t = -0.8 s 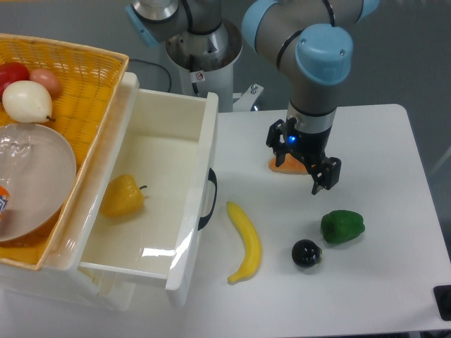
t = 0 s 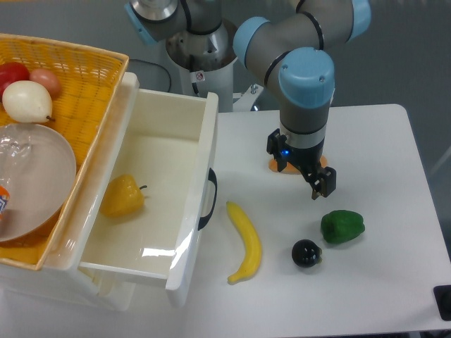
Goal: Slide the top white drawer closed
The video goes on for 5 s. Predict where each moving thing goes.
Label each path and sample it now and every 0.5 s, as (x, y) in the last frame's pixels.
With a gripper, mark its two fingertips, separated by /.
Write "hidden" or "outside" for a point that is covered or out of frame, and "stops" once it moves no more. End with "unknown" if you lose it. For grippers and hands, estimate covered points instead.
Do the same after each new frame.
white drawer with black handle: (152, 192) (152, 192) (152, 192) (152, 192) (152, 192) (152, 192) (150, 192) (144, 191) (137, 190) (126, 189) (117, 188)
yellow bell pepper: (122, 196) (122, 196) (122, 196) (122, 196) (122, 196) (122, 196) (120, 196) (114, 195) (106, 194) (95, 192) hidden
gripper: (316, 195)/(284, 169) (311, 204)/(277, 182) (310, 217)/(272, 202) (303, 224)/(263, 214) (287, 231)/(247, 219) (278, 233)/(239, 220) (266, 234)/(227, 220) (259, 234)/(221, 219) (251, 233)/(212, 218) (238, 232)/(201, 216) (229, 232)/(191, 215)

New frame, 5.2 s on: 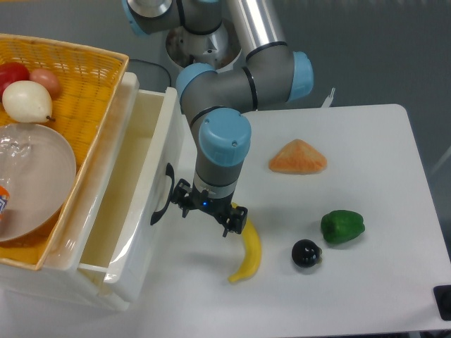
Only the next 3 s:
white drawer with black handle: (113, 187) (103, 186) (96, 184) (88, 184) stops
gripper: (225, 232)/(187, 215) (213, 231)/(176, 212) (203, 232)/(167, 212) (195, 233)/(159, 212) (204, 234)/(168, 213) (229, 232)/(194, 208) (268, 214)/(242, 184)

